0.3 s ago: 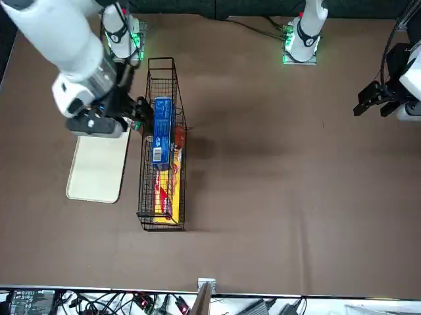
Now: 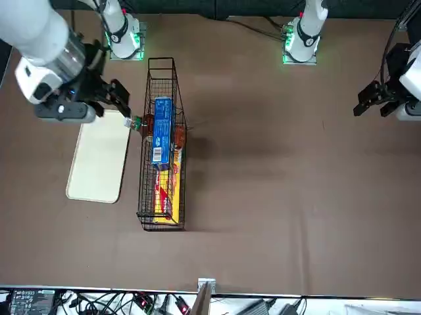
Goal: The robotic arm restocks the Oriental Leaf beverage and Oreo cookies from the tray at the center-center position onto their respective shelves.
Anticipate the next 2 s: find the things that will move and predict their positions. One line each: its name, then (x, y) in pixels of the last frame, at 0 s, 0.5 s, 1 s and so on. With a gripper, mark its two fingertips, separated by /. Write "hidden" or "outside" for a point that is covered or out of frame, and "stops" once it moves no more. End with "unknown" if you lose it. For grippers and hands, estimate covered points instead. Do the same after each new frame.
left gripper: (129, 116)/(101, 116) (97, 112)/(70, 113) (77, 110)/(50, 112) (76, 104)/(50, 105) (75, 97)/(49, 98)

